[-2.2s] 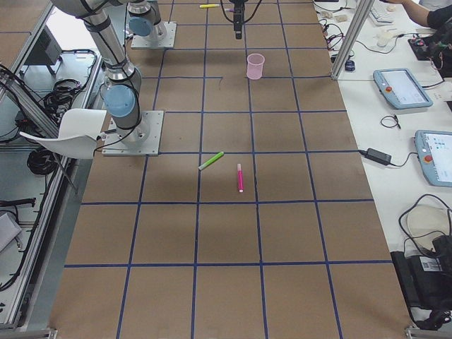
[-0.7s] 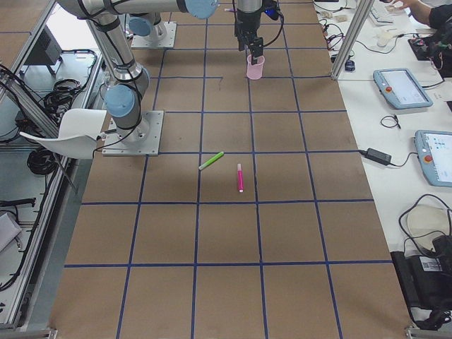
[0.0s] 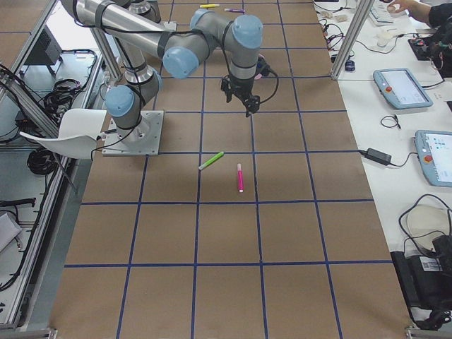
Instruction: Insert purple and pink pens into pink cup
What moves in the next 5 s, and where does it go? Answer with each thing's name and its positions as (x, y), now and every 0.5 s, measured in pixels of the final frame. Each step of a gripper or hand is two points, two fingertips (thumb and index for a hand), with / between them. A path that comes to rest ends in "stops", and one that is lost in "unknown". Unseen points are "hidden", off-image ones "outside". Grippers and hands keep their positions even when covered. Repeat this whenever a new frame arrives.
pink pen: (240, 178) (240, 178) hidden hidden hidden hidden hidden hidden hidden hidden (253, 58)
left gripper: (228, 102)/(248, 117) (213, 153)/(237, 158) (219, 168)/(242, 170) (227, 180)/(249, 179) (231, 180)/(247, 179) (235, 181)/(244, 180) (237, 179)/(243, 179) (237, 166)/(243, 166) (242, 127)/(247, 127) (247, 87)/(252, 87) (251, 57)/(256, 57)
right gripper: outside outside outside (244, 4)/(244, 9) (243, 6)/(243, 11) (242, 9)/(242, 13) (241, 11)/(241, 14) (240, 12)/(240, 15) outside outside outside
person's hand: (394, 12)/(387, 8) (429, 19)/(425, 21) outside outside outside outside outside outside outside outside outside

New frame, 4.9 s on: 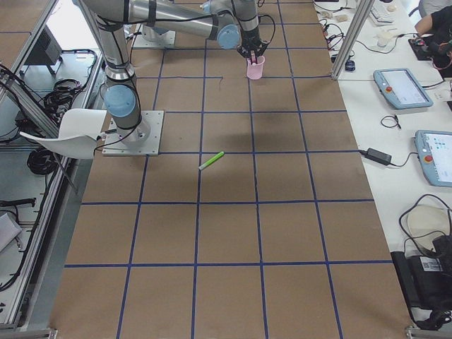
pink pen: (253, 58) (253, 60) (254, 63) (254, 65) stops
purple pen: hidden hidden hidden hidden hidden hidden (267, 21) (264, 30) (261, 40) (259, 48) (258, 54)
left gripper: (251, 57)/(256, 57) (251, 57)/(257, 57) (252, 58)/(258, 58) (252, 58)/(261, 57) (251, 55)/(269, 52) (248, 53)/(270, 52) (246, 51)/(265, 53) (247, 47)/(260, 52) (249, 43)/(254, 51) (248, 42)/(251, 52) (246, 44)/(249, 54)
right gripper: outside outside outside outside outside outside (273, 14)/(273, 17) (270, 22)/(271, 25) (268, 30)/(269, 33) (267, 34)/(268, 38) (267, 35)/(268, 40)

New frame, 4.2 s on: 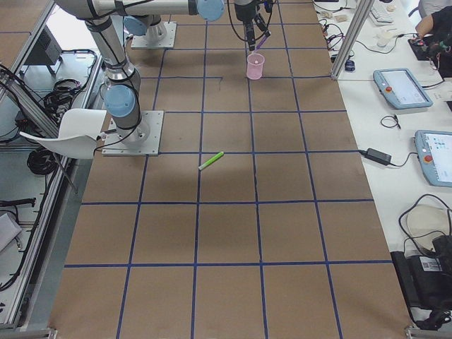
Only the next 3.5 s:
purple pen: (260, 45) (259, 50) (258, 56) (256, 62) stops

